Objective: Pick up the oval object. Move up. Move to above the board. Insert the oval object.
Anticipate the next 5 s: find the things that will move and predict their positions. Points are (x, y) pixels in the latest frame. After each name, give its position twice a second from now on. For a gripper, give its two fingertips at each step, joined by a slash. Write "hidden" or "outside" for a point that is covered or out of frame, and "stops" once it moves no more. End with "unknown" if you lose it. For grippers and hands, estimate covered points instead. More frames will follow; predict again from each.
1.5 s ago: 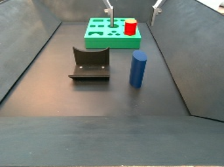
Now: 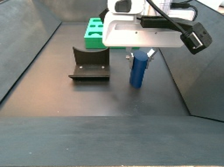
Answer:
blue oval peg: (138, 69) (138, 66) (138, 64) (139, 58) (141, 43) (143, 22) (146, 1) (142, 1) hidden hidden hidden
gripper: (129, 67)/(146, 67) (132, 66)/(145, 66) (132, 66)/(144, 66) (132, 55)/(145, 55) (133, 41)/(147, 42) (135, 18)/(151, 19) outside outside outside outside outside

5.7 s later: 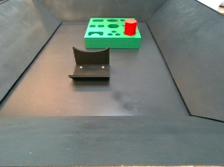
blue oval peg: hidden hidden (114, 0) (114, 1) (112, 1) (111, 2) (111, 3) (111, 6) (112, 8) (112, 11) (111, 12)
gripper: outside outside outside outside outside outside outside (111, 0)/(110, 2) (112, 3)/(109, 5) (113, 6)/(110, 8) (111, 7)/(108, 9)

